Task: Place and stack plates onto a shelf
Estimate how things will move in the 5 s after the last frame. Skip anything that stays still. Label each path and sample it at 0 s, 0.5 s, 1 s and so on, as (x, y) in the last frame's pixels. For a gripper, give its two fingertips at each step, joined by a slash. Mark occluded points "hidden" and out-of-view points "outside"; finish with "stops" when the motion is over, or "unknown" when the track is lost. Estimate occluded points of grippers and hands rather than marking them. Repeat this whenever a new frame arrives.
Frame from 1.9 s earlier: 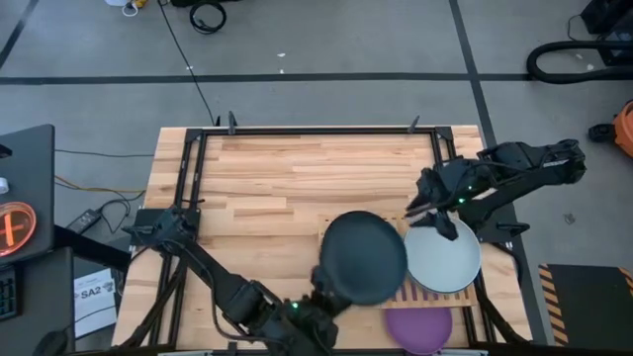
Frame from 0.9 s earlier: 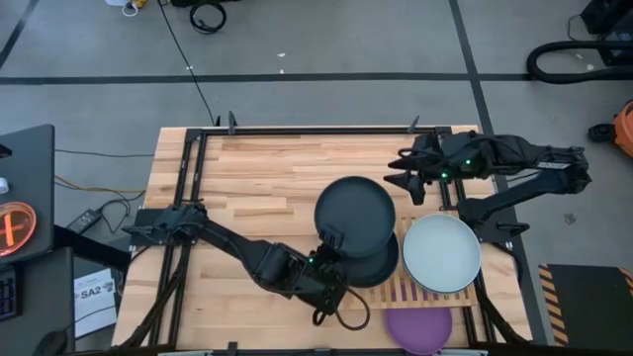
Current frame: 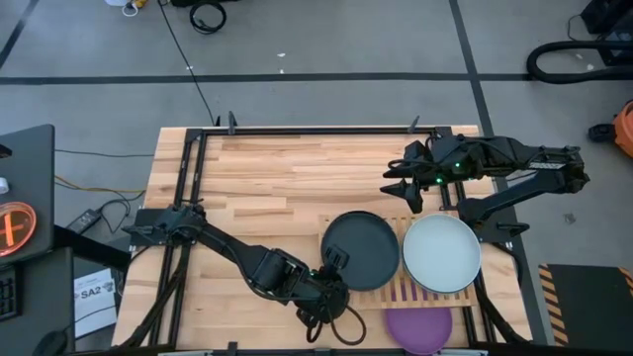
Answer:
robot's left gripper: (345, 284)/(344, 285) (345, 283)/(344, 286) (346, 282)/(345, 285) (350, 279)/(347, 289) (368, 285)/(364, 300) (374, 333)/(368, 348) outside (371, 350)/outside (367, 339)/(367, 351) stops
robot's right gripper: (380, 189)/(383, 177) (380, 189)/(383, 176) (380, 189)/(383, 176) (380, 189)/(383, 176) (382, 199)/(383, 187) (397, 205)/(398, 192) (407, 204)/(408, 192) (407, 214)/(406, 202) (429, 285)/(416, 270) outside/(435, 352) outside

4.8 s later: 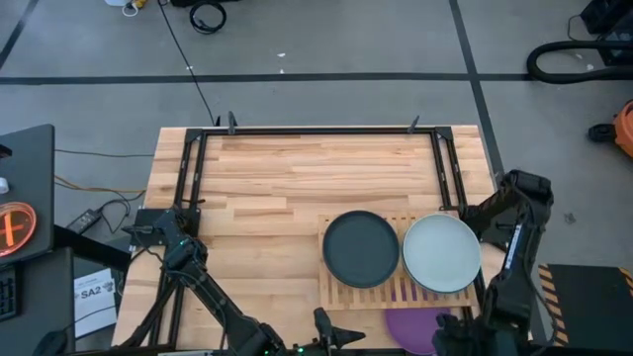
robot's right gripper: outside outside outside outside outside/(429, 353) outside/(428, 343) outside/(429, 346) outside/(430, 349) outside/(432, 351) outside/(433, 351) (435, 354)/(435, 354)

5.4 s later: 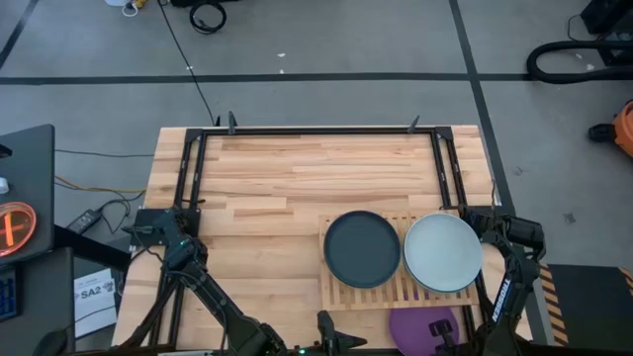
purple plate: (423, 331) (424, 335) (411, 342) (397, 348) (384, 353) (374, 352) (366, 350) (362, 352) (361, 351) (356, 353) (365, 354)
robot's left gripper: (367, 341)/outside (368, 341)/outside outside outside outside outside outside outside outside outside outside

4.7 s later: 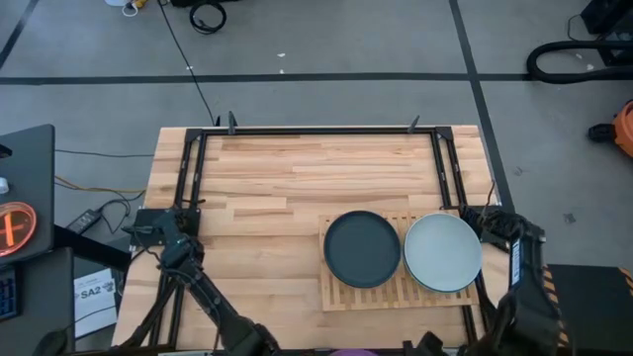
purple plate: (352, 354) (373, 353) (360, 287) (359, 249) (362, 241) (362, 241) (357, 245) (362, 243) (400, 243) (426, 248) (449, 254)
robot's left gripper: outside outside (352, 322)/(352, 322) (363, 287)/(363, 288) (366, 280)/(366, 280) (366, 280)/(366, 280) (366, 280)/(366, 282) (369, 280)/(368, 284) (373, 284)/(372, 296) (372, 288)/(370, 301) (371, 290)/(370, 303)
robot's right gripper: outside (451, 348)/(439, 332) (429, 240)/(426, 225) (407, 215)/(410, 204) (399, 218)/(403, 209) (389, 223)/(393, 214) (385, 223)/(386, 222) (387, 218)/(387, 218) (413, 209)/(413, 209) (446, 223)/(446, 222) (455, 220)/(455, 220)

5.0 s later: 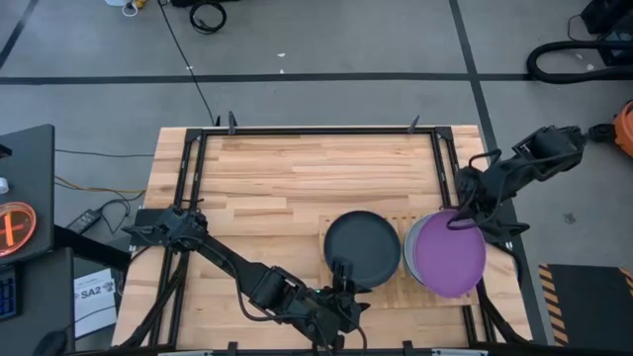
robot's left gripper: (371, 290)/(370, 303) (371, 290)/(370, 303) (371, 290)/(370, 303) (371, 290)/(370, 303) (371, 290)/(370, 302) (371, 290)/(370, 302) (371, 290)/(370, 302) (378, 282)/(378, 295) (394, 232)/(396, 243) (324, 218)/(325, 230) (286, 215)/(288, 227)
robot's right gripper: (455, 220)/(455, 220) (457, 223)/(457, 223) (455, 222)/(455, 220) (457, 224)/(456, 222) (457, 226)/(457, 223) (455, 224)/(454, 219) (453, 224)/(452, 214) (433, 208)/(433, 197) (404, 214)/(400, 200) (443, 188)/(438, 175) (453, 185)/(448, 172)

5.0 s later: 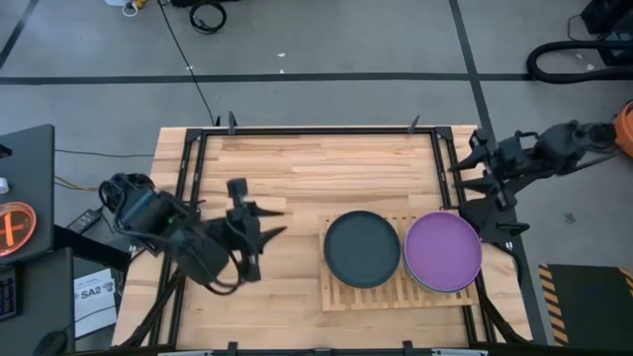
robot's left gripper: (286, 215)/(288, 227) (315, 201)/(316, 212) (318, 209)/(312, 218) (302, 187)/(299, 197) (272, 177)/(273, 188) (243, 185)/(243, 195) (240, 196)/(240, 204) (237, 189)/(239, 196) (234, 180)/(236, 187) (238, 186)/(241, 192) (238, 186)/(241, 192)
robot's right gripper: (453, 185)/(448, 172) (440, 195)/(436, 182) (442, 197)/(437, 184) (448, 194)/(442, 182) (449, 195)/(443, 183) (449, 195)/(443, 183) (449, 194)/(443, 182) (449, 194)/(443, 182) (437, 205)/(431, 193) (442, 203)/(435, 192) (426, 198)/(424, 186)

